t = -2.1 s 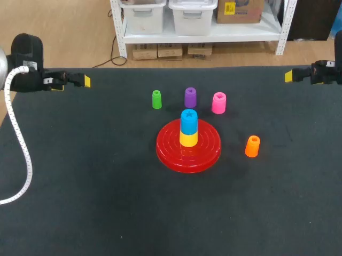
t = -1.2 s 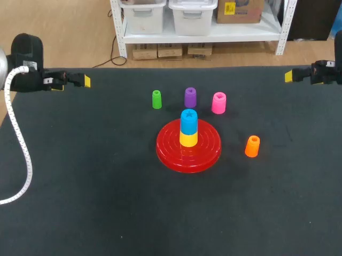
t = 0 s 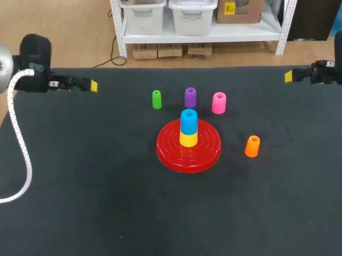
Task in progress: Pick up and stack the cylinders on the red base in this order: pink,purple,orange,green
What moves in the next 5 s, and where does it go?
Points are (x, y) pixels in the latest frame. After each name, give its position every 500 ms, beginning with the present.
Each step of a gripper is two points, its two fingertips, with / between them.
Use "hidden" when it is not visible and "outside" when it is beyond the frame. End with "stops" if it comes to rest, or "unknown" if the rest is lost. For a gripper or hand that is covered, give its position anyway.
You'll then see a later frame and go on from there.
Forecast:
robot's left gripper: (70, 88)/(94, 88) (80, 96)/(97, 111) (80, 92)/(91, 110) (87, 92)/(97, 112) (83, 89)/(94, 109) stops
robot's right gripper: (287, 79)/(311, 81) (287, 79)/(311, 81) (287, 79)/(311, 81) (287, 79)/(311, 81) (287, 79)/(311, 81) (287, 79)/(311, 81) (266, 75)/(290, 69) (239, 97)/(260, 81) (225, 97)/(247, 83) (226, 98)/(248, 84) (219, 104)/(242, 86)

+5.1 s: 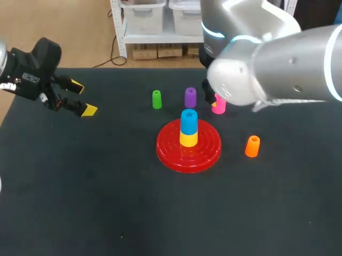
pink cylinder: (219, 103) (219, 103) (219, 103) (219, 102) (220, 101) (221, 100) (209, 101) (198, 102) (191, 104) (189, 106) (188, 109)
robot's right gripper: (216, 104)/(239, 87) (211, 100)/(235, 88) (211, 105)/(235, 95) (212, 103)/(232, 95) (213, 104)/(231, 96) (218, 98)/(228, 94) (207, 82)/(216, 76) (194, 98)/(201, 89) (189, 101)/(195, 92) (188, 104)/(194, 94) (188, 108)/(194, 99)

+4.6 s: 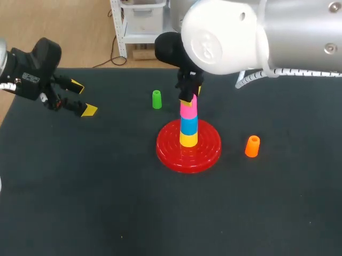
purple cylinder: hidden hidden hidden (190, 98) (190, 98) (190, 98) (190, 98) (190, 91) (189, 79) (188, 67) (190, 77)
robot's right gripper: (189, 104)/(195, 95) (189, 110)/(195, 101) (185, 108)/(196, 96) (187, 84)/(208, 67) (188, 92)/(211, 79) (182, 94)/(205, 83) (185, 96)/(205, 87) (186, 97)/(199, 91) (187, 95)/(196, 91) (186, 67)/(195, 62) (186, 71)/(193, 64)

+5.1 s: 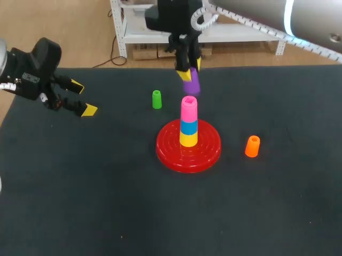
purple cylinder: (191, 82) (204, 95) (195, 94) (190, 93) stops
robot's right gripper: (188, 78)/(195, 70) (202, 93)/(208, 85) (191, 93)/(198, 85) (190, 91)/(196, 83) (193, 97)/(199, 88) (189, 94)/(196, 85) (191, 95)/(197, 86) (189, 97)/(194, 87) (190, 99)/(195, 90) (184, 104)/(196, 87) (202, 92)/(218, 69)

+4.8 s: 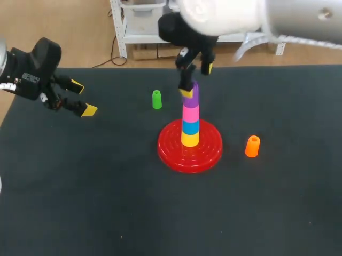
robot's right gripper: (189, 96)/(206, 74) (215, 102)/(232, 79) (218, 103)/(234, 80) (242, 120)/(259, 98) (253, 143)/(272, 122) (254, 142)/(274, 122) (254, 148)/(274, 130) (250, 151)/(270, 133) (250, 147)/(260, 138) stops

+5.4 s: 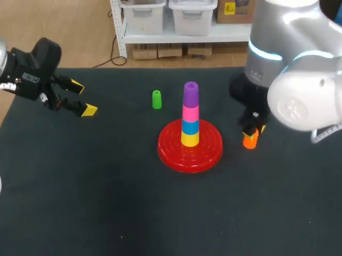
orange cylinder: (251, 138) (232, 99) (215, 68) (204, 69) (203, 72) (198, 74) (192, 75) (192, 75) (193, 77) (192, 81) (191, 81)
robot's right gripper: (251, 137)/(258, 132) (238, 87)/(244, 80) (212, 67)/(217, 59) (203, 66)/(207, 58) (207, 69)/(211, 61) (195, 70)/(199, 62) (191, 73)/(195, 65) (192, 73)/(197, 65) (194, 74)/(199, 67) (193, 78)/(198, 71) (190, 78)/(195, 71)

